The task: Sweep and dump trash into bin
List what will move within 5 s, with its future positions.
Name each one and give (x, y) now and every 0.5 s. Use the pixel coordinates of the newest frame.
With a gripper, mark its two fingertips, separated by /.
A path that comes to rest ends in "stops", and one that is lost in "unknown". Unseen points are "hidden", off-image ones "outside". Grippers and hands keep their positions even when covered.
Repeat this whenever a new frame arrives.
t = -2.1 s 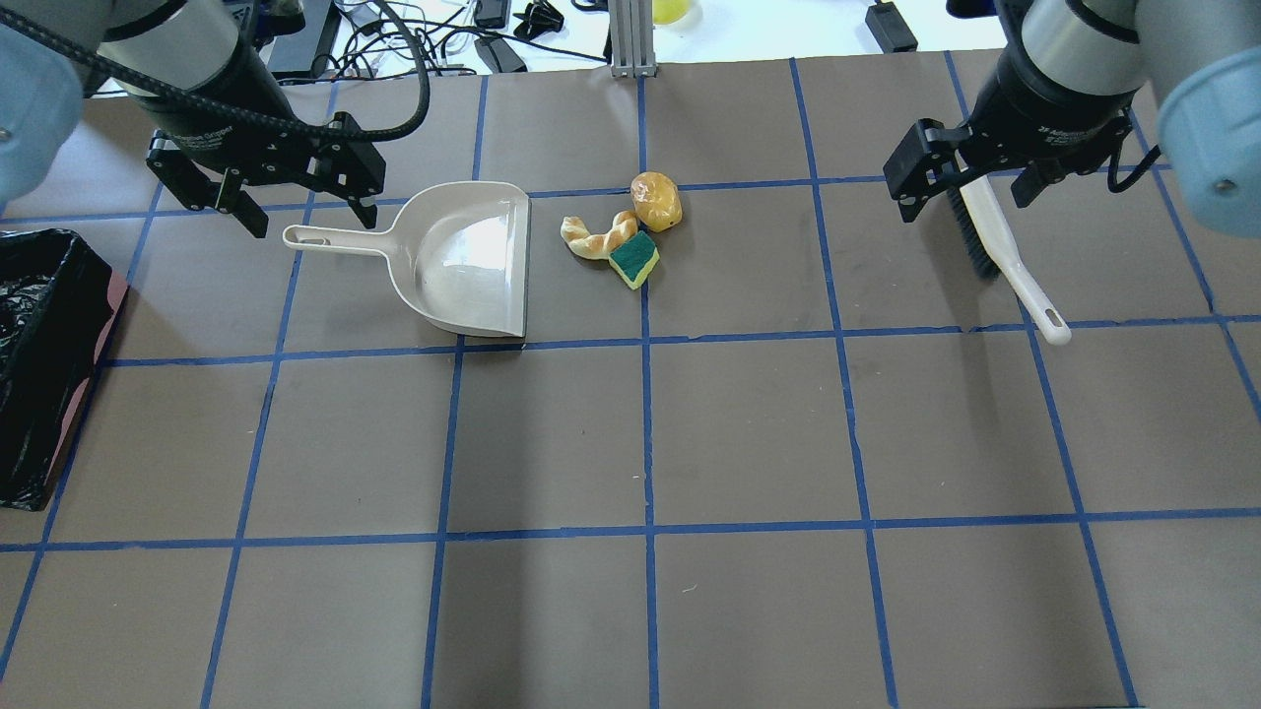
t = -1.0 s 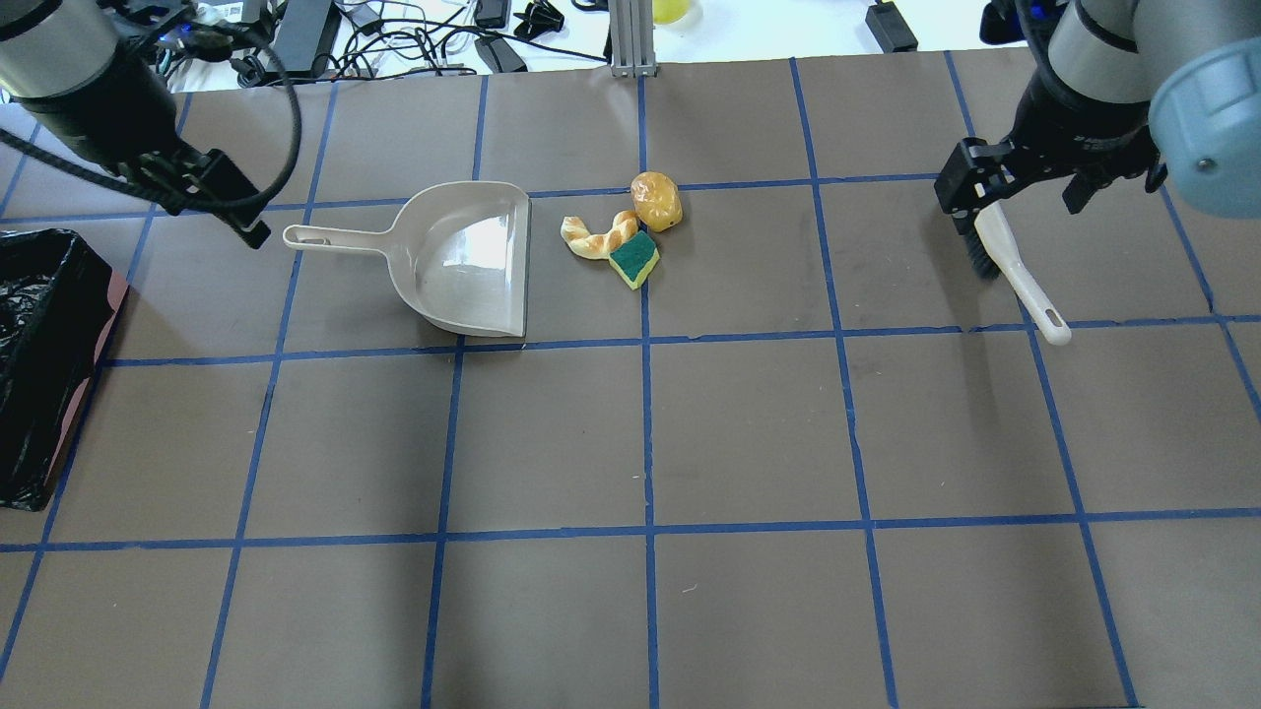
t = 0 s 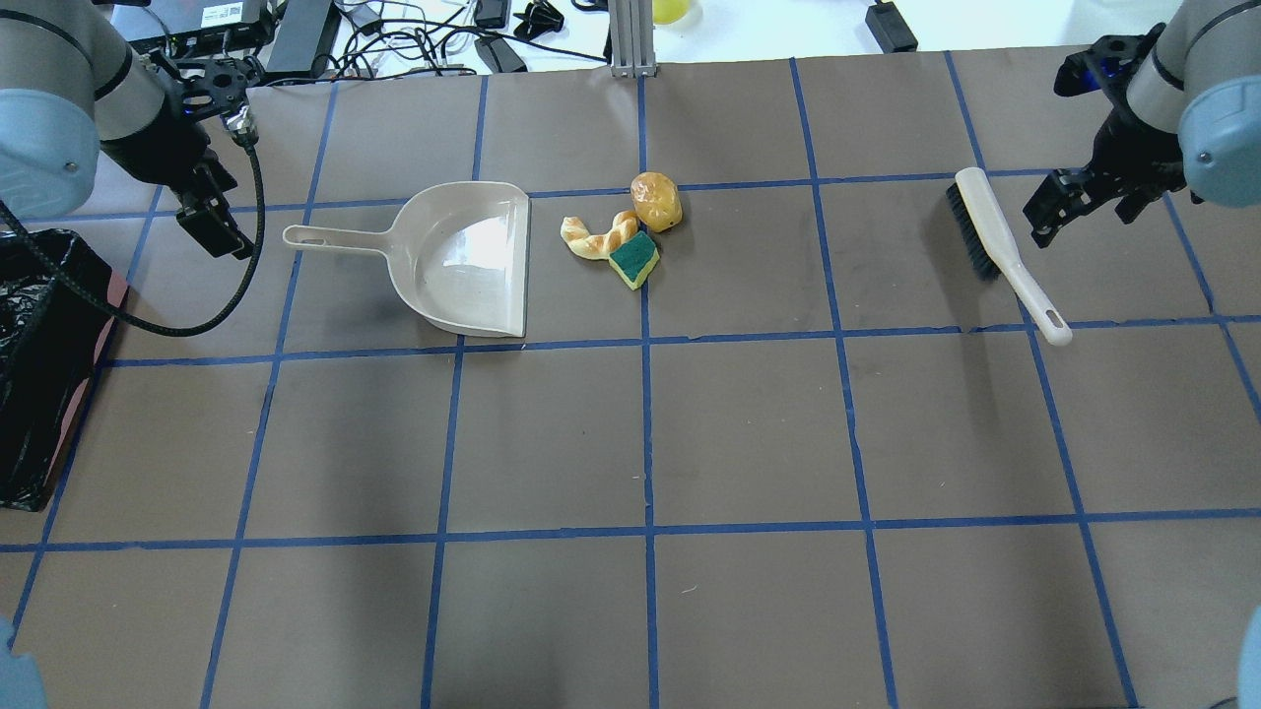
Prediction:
white hand brush with black bristles: (1001, 246) (1001, 246) (1001, 246) (1001, 246) (1001, 246) (998, 243) (994, 237) (950, 210) (854, 198) (769, 209) (722, 227)
robot's left gripper: (232, 194)/(252, 255) (264, 182)/(285, 237) (302, 198)/(300, 252) (325, 205)/(316, 257) (328, 211)/(319, 264) (334, 221)/(328, 277) (335, 228)/(332, 282) (337, 232)/(335, 282) (341, 242)/(338, 277) stops
robot's right gripper: (1039, 242)/(1118, 220) (1013, 293)/(1083, 271) (1004, 313)/(1072, 294) (1004, 322)/(1069, 304) (1011, 324)/(1061, 311) (1024, 321)/(1044, 316) (1019, 312)/(1040, 309) (966, 283)/(986, 280) (859, 269)/(879, 267) (771, 279)/(791, 278) (723, 300)/(744, 300)

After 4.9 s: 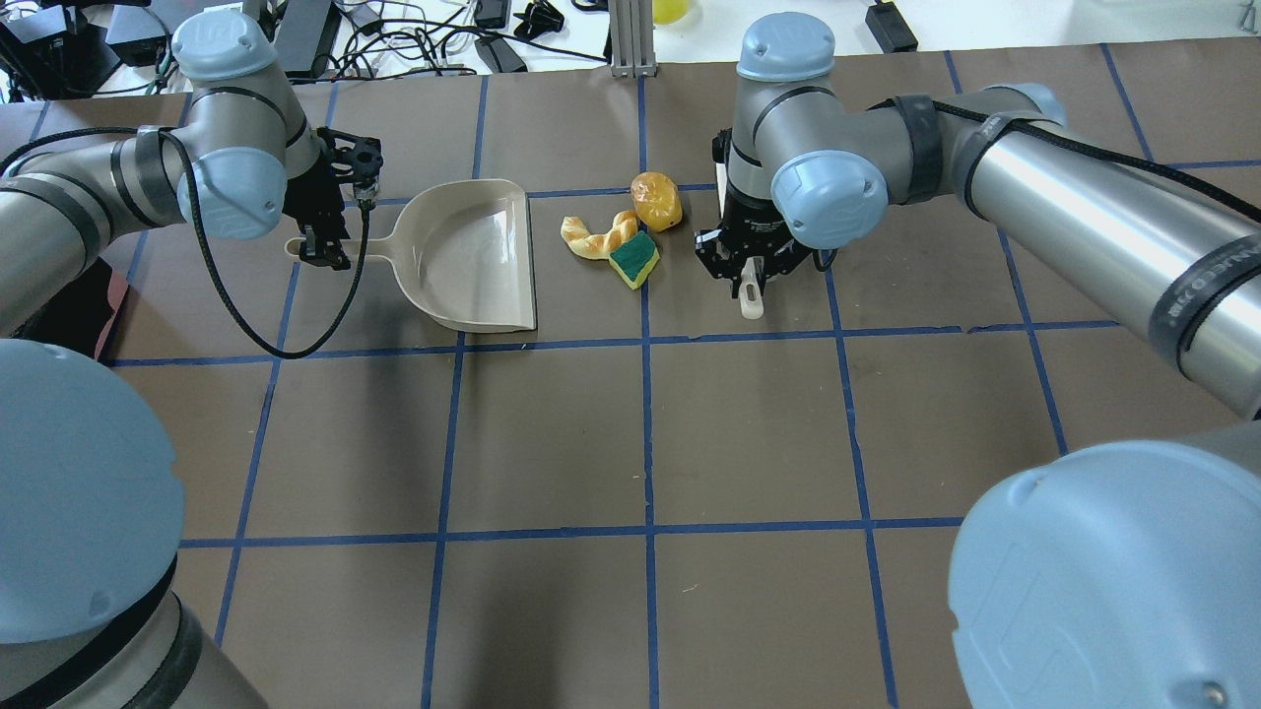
white hand brush with black bristles: (735, 223) (689, 239) (614, 255) (539, 273) (476, 294) (456, 297) (496, 249) (558, 205) (626, 180) (639, 171) (624, 169)
toy croissant: (599, 236) (599, 236) hidden hidden hidden hidden hidden (459, 250) stops
green and yellow sponge: (634, 260) (634, 260) hidden hidden hidden hidden hidden (455, 295) stops
yellow-brown toy potato: (656, 201) (654, 201) hidden hidden (544, 183) (544, 183) hidden (544, 183) stops
robot's right gripper: (736, 295)/(756, 294) (691, 309)/(711, 308) (625, 318)/(645, 318) (543, 343)/(563, 344) (470, 362)/(490, 364) (438, 367)/(460, 369) (484, 329)/(506, 332) (568, 278)/(589, 279) (628, 249)/(649, 248) (649, 240)/(669, 237) (645, 234)/(664, 229)

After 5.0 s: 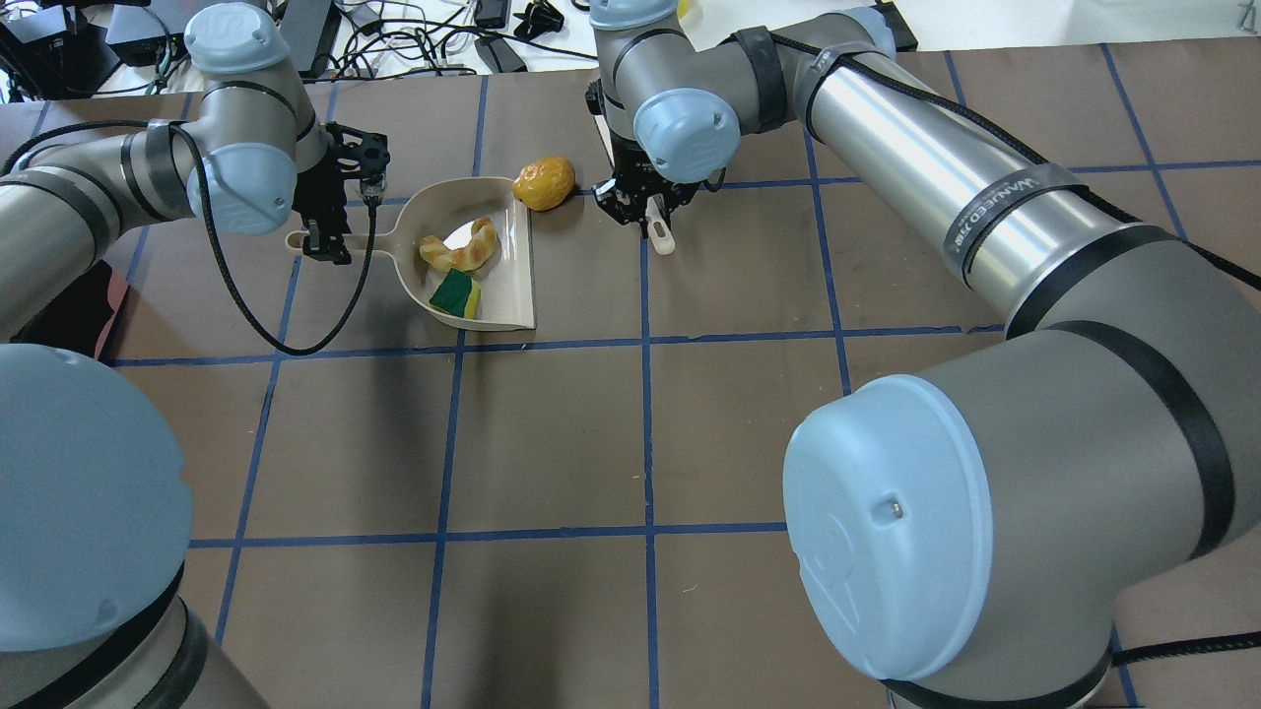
white hand brush with black bristles: (625, 169) (612, 168) (591, 176) (556, 200) (520, 225) (499, 238) (540, 204) (551, 208) (568, 224) (549, 244) (511, 257)
yellow-brown toy potato: (544, 183) (544, 183) (537, 190) (515, 210) (494, 230) (483, 244) (532, 246) (532, 243) (532, 239) (514, 238) hidden
robot's right gripper: (645, 234)/(664, 229) (639, 226)/(656, 220) (614, 236)/(631, 230) (577, 263)/(595, 256) (538, 298)/(557, 292) (524, 304)/(544, 299) (556, 273)/(576, 268) (567, 278)/(587, 274) (588, 297)/(609, 293) (558, 319)/(579, 318) (504, 326)/(525, 329)

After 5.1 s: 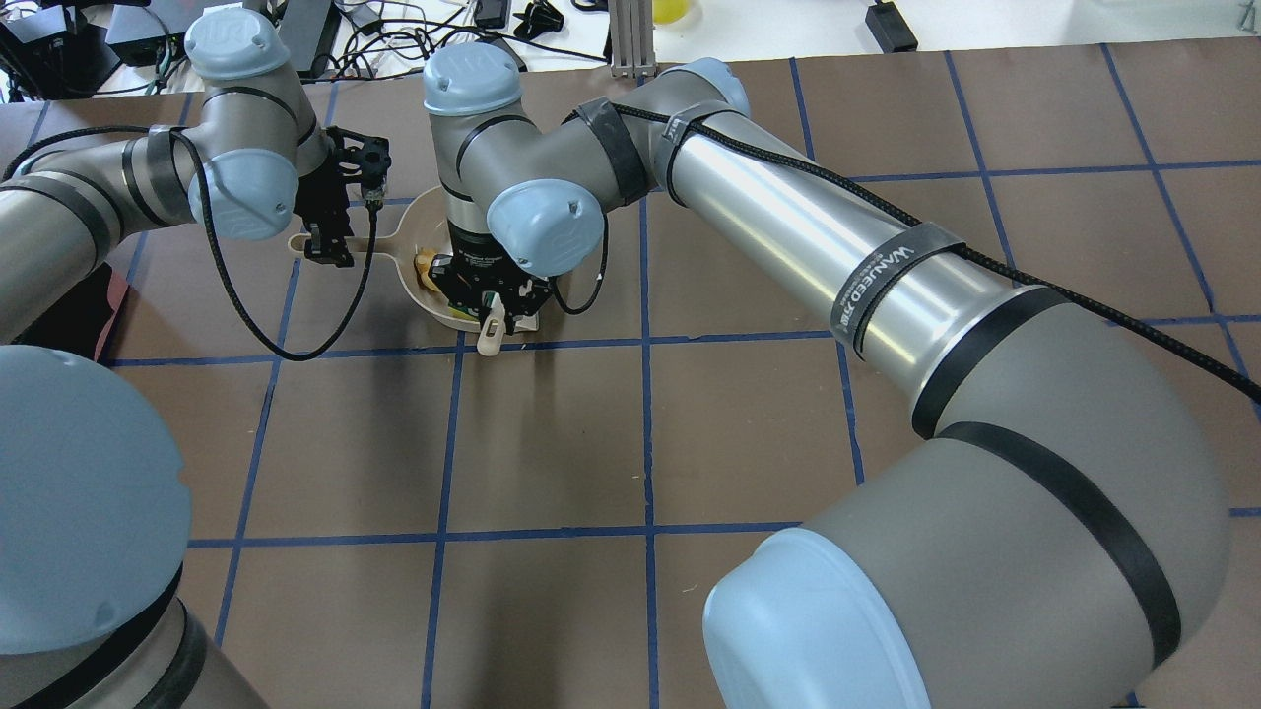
beige dustpan: (439, 254) (439, 254) (439, 254) (431, 246) (401, 219) (289, 214) (120, 236) (4, 256) hidden hidden hidden
white hand brush with black bristles: (500, 260) (481, 271) (504, 264) (570, 237) (731, 187) (890, 170) (970, 189) (1008, 211) (1006, 225) (1003, 238) (999, 248)
toy croissant: (449, 268) hidden (449, 268) (440, 261) (406, 238) (293, 236) (124, 252) (4, 266) hidden hidden hidden
green and yellow sponge: (467, 303) hidden (463, 303) (453, 296) (419, 272) (306, 269) (128, 295) (2, 317) hidden hidden (14, 341)
yellow-brown toy potato: hidden hidden (449, 228) (440, 217) (397, 195) (282, 191) (116, 204) (0, 217) hidden hidden hidden
robot's left gripper: (349, 248)/(347, 267) (350, 247)/(349, 267) (349, 246)/(348, 266) (347, 243)/(346, 263) (308, 230)/(308, 250) (174, 231)/(173, 252) outside outside outside outside outside
robot's right gripper: (489, 328)/(510, 331) (450, 339)/(471, 343) (468, 336)/(489, 340) (563, 307)/(584, 308) (721, 264)/(744, 262) (903, 243)/(928, 241) (1004, 258)/(1027, 257) (1024, 295)/(1046, 294) (1021, 309)/(1042, 307) (1017, 313)/(1039, 312) (1010, 315)/(1045, 312)

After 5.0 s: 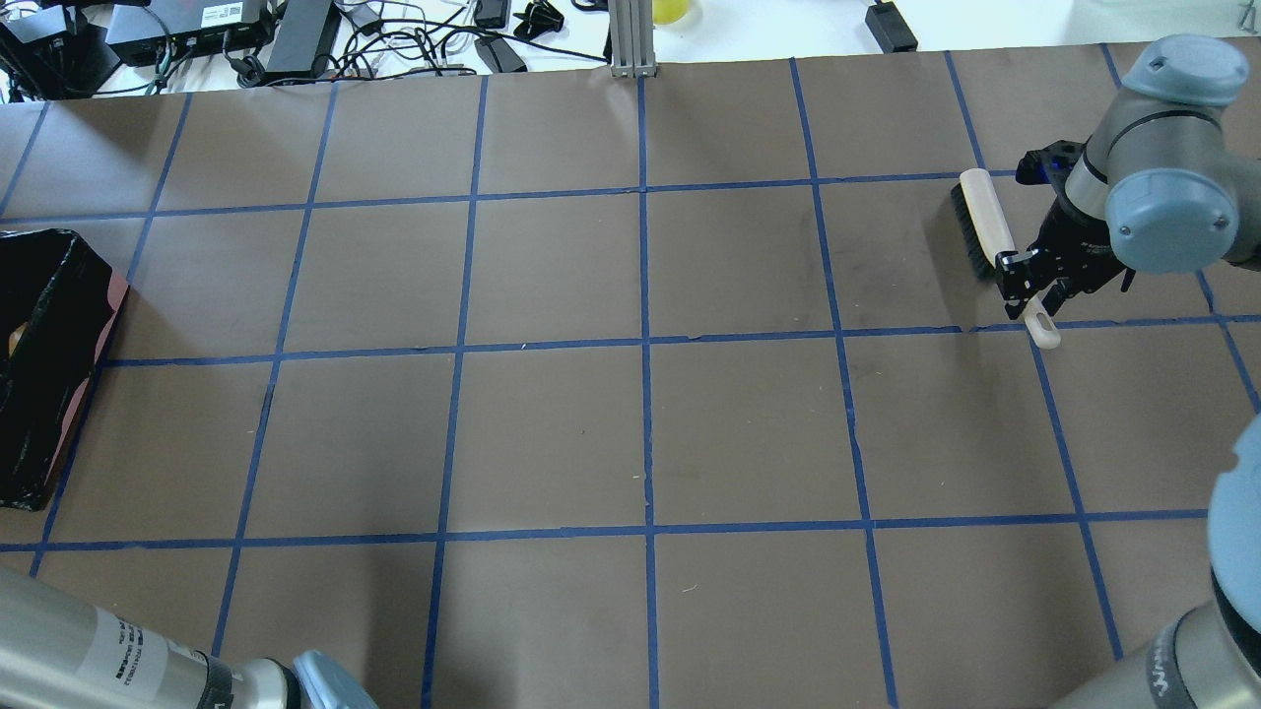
beige dustpan: hidden hidden hidden hidden hidden (0, 240) (81, 225) (192, 205) (304, 184) (406, 199) (435, 215)
robot's left gripper: outside outside outside outside outside outside outside outside (189, 161)/(181, 181) (308, 186)/(303, 204) (333, 200)/(328, 218)
robot's right gripper: (1010, 315)/(1045, 312) (1007, 293)/(1082, 288) (1058, 231)/(1150, 224) (1056, 195)/(1157, 185) (958, 203)/(1053, 182) (927, 214)/(1020, 190) (897, 207)/(990, 193) (860, 231)/(954, 213) (873, 243)/(967, 220) (889, 242)/(986, 217) (885, 240)/(984, 222)

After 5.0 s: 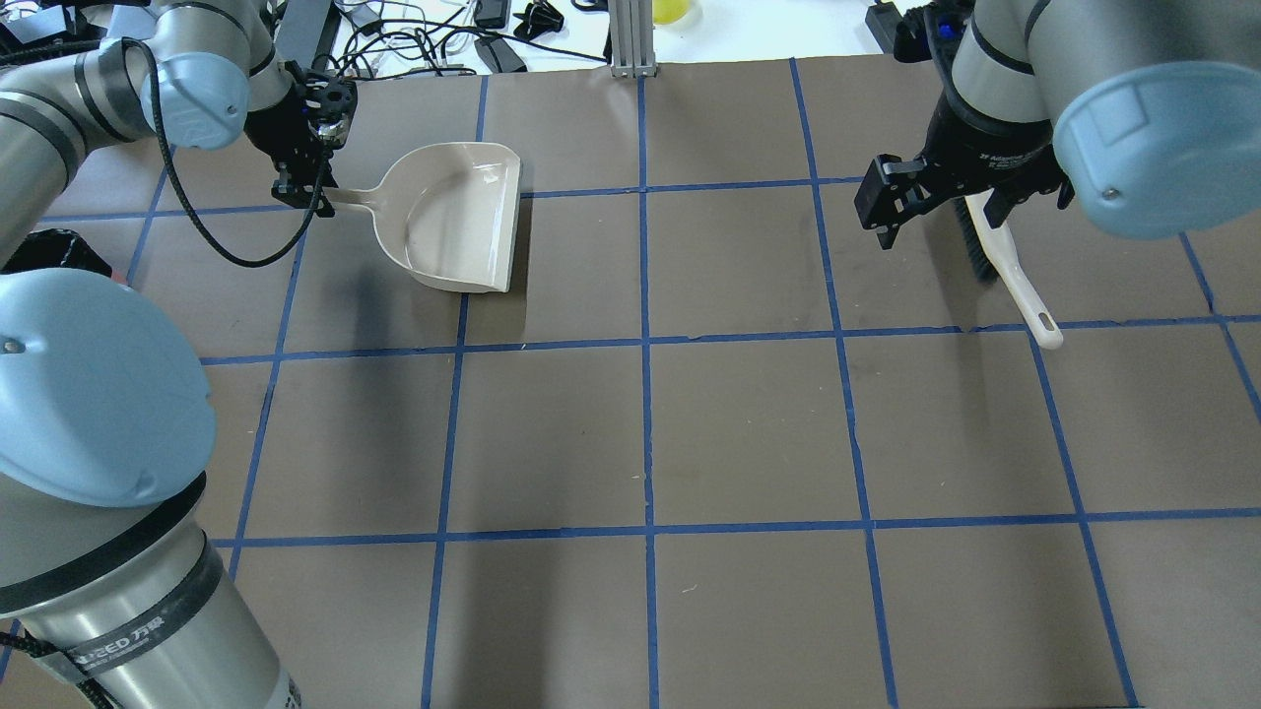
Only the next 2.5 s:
robot's left gripper: (333, 200)/(328, 218) (339, 215)/(334, 233) (336, 193)/(331, 236) (338, 171)/(343, 220) (324, 161)/(364, 207) (271, 166)/(351, 192)

